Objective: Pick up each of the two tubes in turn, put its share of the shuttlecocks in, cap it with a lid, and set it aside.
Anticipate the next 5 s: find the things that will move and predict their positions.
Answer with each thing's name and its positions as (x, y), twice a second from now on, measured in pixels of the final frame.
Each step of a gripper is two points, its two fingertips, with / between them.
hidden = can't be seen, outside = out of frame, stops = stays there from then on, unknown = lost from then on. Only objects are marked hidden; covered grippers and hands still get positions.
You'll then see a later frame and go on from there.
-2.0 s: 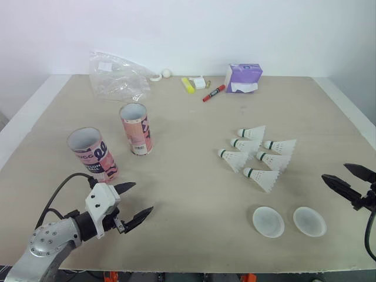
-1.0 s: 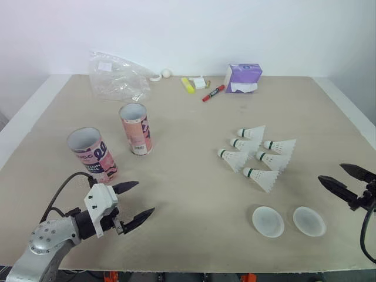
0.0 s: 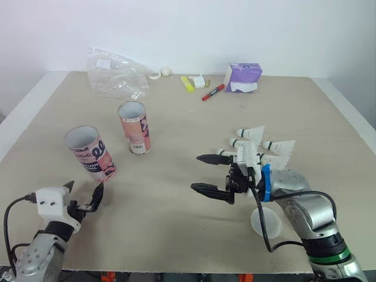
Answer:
pink tube with dark lettering: (91, 153) (92, 152) (93, 152) (95, 152) (93, 152) (110, 158) (168, 173) (187, 169) (194, 168) (196, 169) (198, 169)
left gripper: (74, 180)/(103, 182) (83, 169)/(113, 169) (91, 160)/(120, 161) (93, 160)/(122, 162) (94, 160)/(119, 162) (106, 164)/(130, 172) (159, 182)/(164, 200) (172, 174)/(175, 192) (177, 173)/(180, 190) (179, 173)/(181, 190) (181, 173)/(184, 190)
right gripper: (190, 186)/(196, 157) (190, 183)/(196, 155) (190, 180)/(197, 153) (190, 179)/(197, 153) (190, 179)/(197, 152) (193, 180)/(200, 151) (207, 193)/(216, 162) (213, 192)/(226, 165) (249, 192)/(268, 172) (255, 192)/(277, 179) (252, 188)/(271, 183)

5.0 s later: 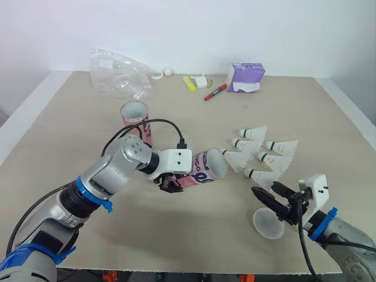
white shuttlecock: (264, 179) (257, 174) (259, 160) (227, 160) (214, 163) (212, 164) (210, 164) (210, 164) (211, 164) (211, 163) hidden
white shuttlecock: (234, 159) (236, 160) (237, 160) (239, 160) (239, 160) (238, 160) (236, 159) (239, 155) (246, 147) (246, 144) (225, 156)
right gripper: (251, 187)/(271, 183) (256, 182)/(261, 181) (260, 171)/(265, 168) (235, 178)/(242, 160) (229, 178)/(243, 154) (230, 164)/(250, 156) (225, 160)/(238, 157) (228, 156)/(232, 155) (237, 154)/(241, 152) (247, 154)/(254, 150) (258, 161)/(276, 149)

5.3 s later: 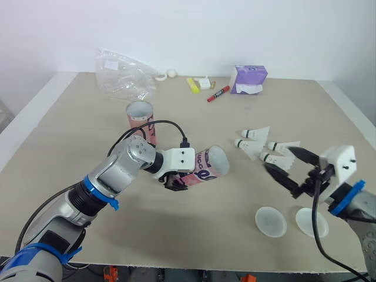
white shuttlecock: (277, 162) (277, 162) (277, 161) (279, 160) (281, 160) (237, 158) (216, 162) (215, 162) (214, 162) hidden hidden
right gripper: (264, 164)/(287, 147) (267, 166)/(290, 157) (266, 164)/(280, 160) (268, 162)/(272, 160) (271, 165)/(274, 163) (233, 172)/(237, 163) (222, 180)/(226, 154) (213, 169)/(215, 157) (207, 163)/(208, 159) (204, 164)/(204, 160) (201, 164)/(201, 161)

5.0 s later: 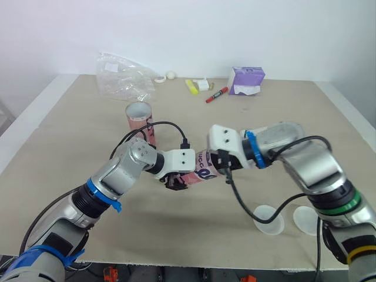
pink tube with dark lettering: (201, 166) (203, 164) (208, 166) (211, 169) (213, 171) (214, 172) stops
round white plastic lid: (271, 221) (273, 223) (276, 225) (277, 227) (277, 227) (277, 227) (272, 213) (250, 161) (221, 159) stops
left gripper: (185, 172)/(188, 188) (189, 172)/(194, 188) (203, 172)/(208, 192) (211, 173)/(217, 195) stops
right gripper: (201, 164)/(201, 161) (230, 153)/(231, 150) (257, 171)/(259, 168) (266, 195)/(269, 187) (267, 214)/(272, 196) (268, 226)/(274, 204) (266, 201)/(269, 197) (244, 146)/(247, 141) (213, 149)/(214, 144) (211, 147)/(212, 142) (213, 149)/(213, 140)

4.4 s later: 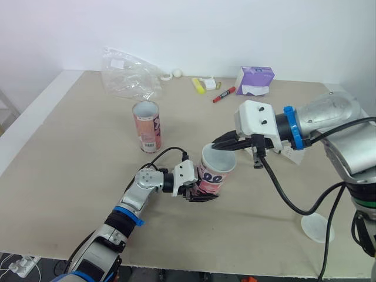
pink tube with dark lettering: (216, 170) (216, 170) (216, 170) (217, 170) (214, 170) (214, 171) (213, 172) (210, 173) (207, 174) (205, 174) (202, 173)
round white plastic lid: (219, 157) (220, 157) (221, 157) (221, 157) (218, 157) (218, 159) (216, 160) (213, 160) (210, 161) (207, 161) (204, 161)
left gripper: (213, 174)/(219, 196) (213, 174)/(219, 196) (213, 174)/(219, 196) (213, 174)/(219, 196) (213, 174)/(219, 196) (213, 174)/(219, 196) (210, 173)/(215, 196) (205, 170)/(209, 197) (200, 168)/(203, 197) (190, 168)/(194, 197) (180, 168)/(184, 196)
right gripper: (211, 147)/(212, 142) (213, 149)/(213, 140) (214, 151)/(213, 139) (223, 139)/(226, 127) (209, 153)/(210, 149) (210, 155)/(211, 152) (212, 166)/(214, 158) (214, 182)/(219, 166) (216, 198)/(224, 174) (204, 199)/(214, 174) (190, 196)/(202, 172)

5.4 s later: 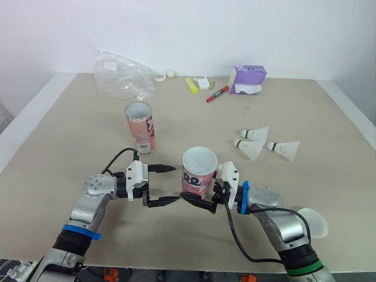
pink tube with dark lettering: (199, 173) (198, 172) (226, 166) (335, 171) (363, 173) (364, 174) (364, 174) (361, 174) (361, 175) (367, 180) (364, 180)
round white plastic lid: (200, 160) (199, 160) (231, 153) hidden hidden hidden hidden hidden hidden hidden hidden
left gripper: (176, 169)/(181, 197) (174, 167)/(179, 195) (179, 171)/(183, 202) (190, 166)/(195, 196) (194, 163)/(200, 193) (196, 163)/(204, 192) (198, 165)/(205, 194) (198, 166)/(205, 195) (189, 161)/(198, 188) (157, 152)/(175, 171) (118, 152)/(142, 159)
right gripper: (180, 194)/(194, 171) (179, 190)/(192, 172) (201, 182)/(217, 167) (309, 173)/(329, 166) (339, 171)/(360, 167) (344, 170)/(364, 167) (336, 176)/(367, 172) (327, 186)/(359, 181) (289, 189)/(316, 177) (219, 186)/(227, 159) (209, 181)/(216, 155)

